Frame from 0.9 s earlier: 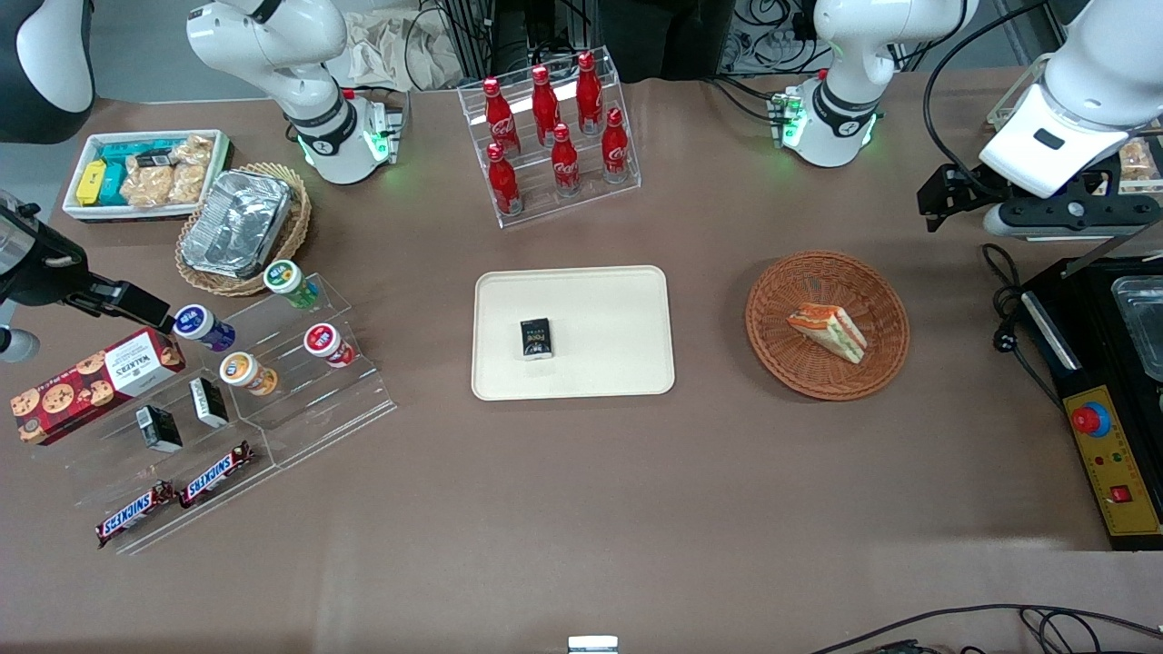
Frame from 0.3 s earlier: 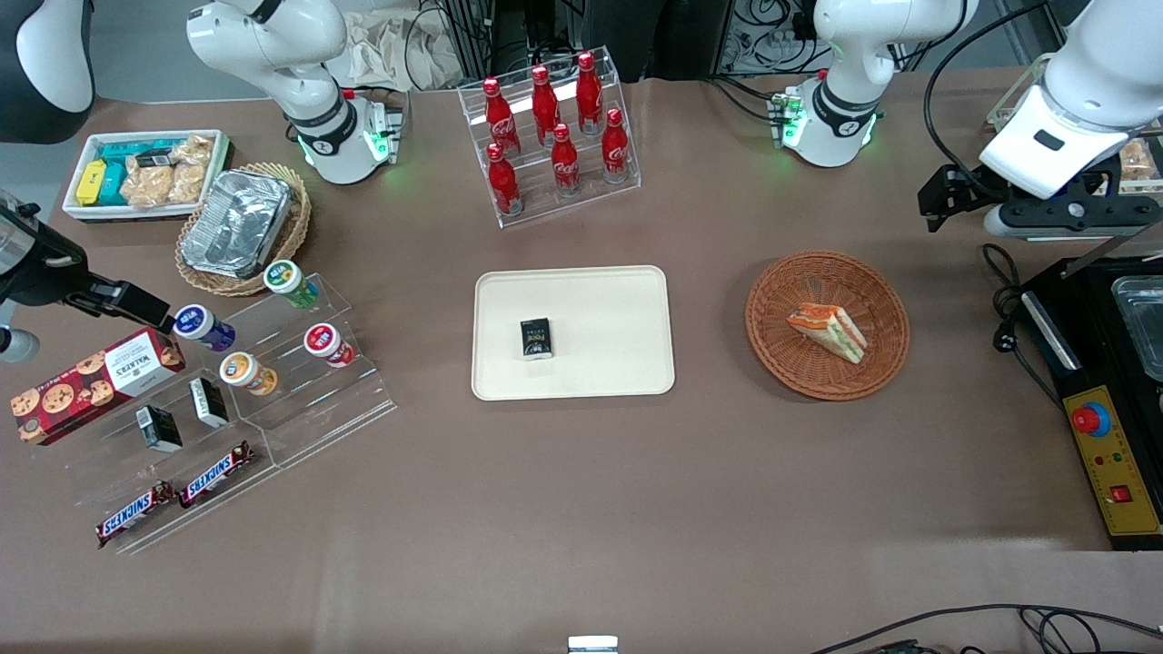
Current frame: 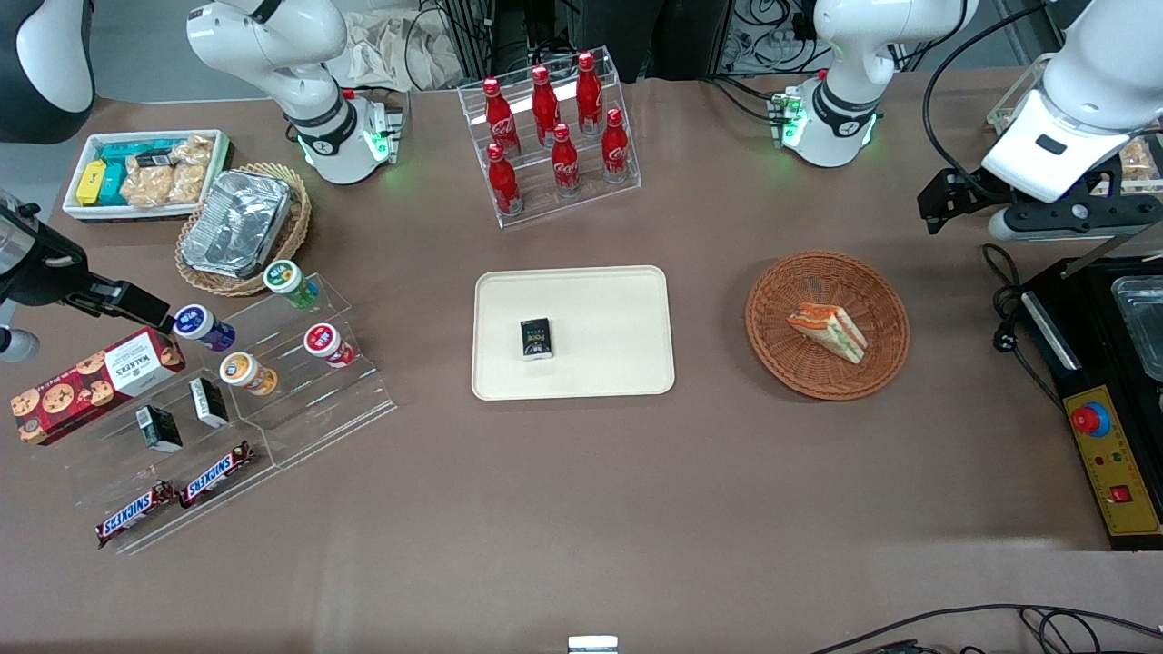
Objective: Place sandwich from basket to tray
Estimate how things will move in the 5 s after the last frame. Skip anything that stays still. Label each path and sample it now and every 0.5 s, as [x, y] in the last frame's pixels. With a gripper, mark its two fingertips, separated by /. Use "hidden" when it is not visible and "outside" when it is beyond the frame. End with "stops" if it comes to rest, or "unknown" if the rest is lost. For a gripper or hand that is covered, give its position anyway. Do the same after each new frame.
gripper: [932, 228]/[1010, 222] [919, 240]/[988, 220] [890, 274]/[942, 239] [860, 311]/[901, 270] [855, 331]/[889, 286] [846, 343]/[876, 301] [836, 341]/[863, 301] [827, 344]/[851, 305] [826, 338]/[846, 306] [832, 332]/[840, 319] [863, 326]/[869, 318]

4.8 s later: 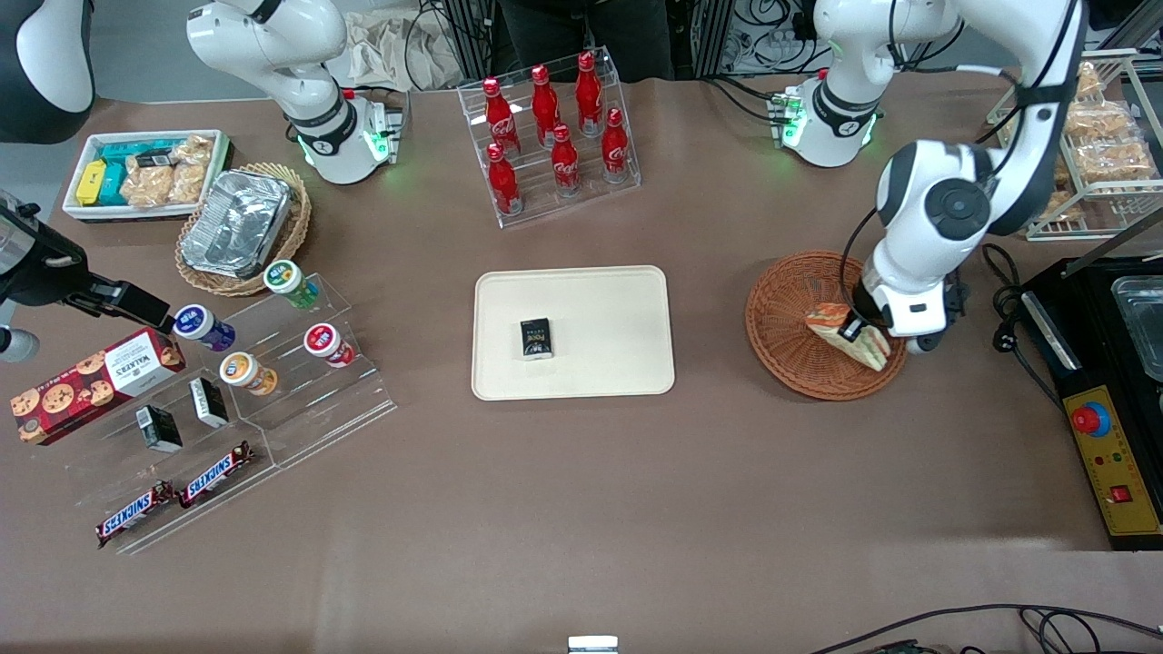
wrapped triangular sandwich: [849, 334] [815, 322] [781, 310] [732, 310] [669, 322] [650, 326] [638, 331] stops
gripper: [849, 332]/[855, 324] [868, 308]/[877, 301] [801, 283]/[813, 280] [713, 283]/[724, 283] [660, 299]/[670, 300] [635, 306]/[645, 306] [632, 316]/[645, 317] [624, 314]/[671, 316] [700, 290]/[757, 286] [782, 290]/[845, 282] [864, 275]/[932, 267]

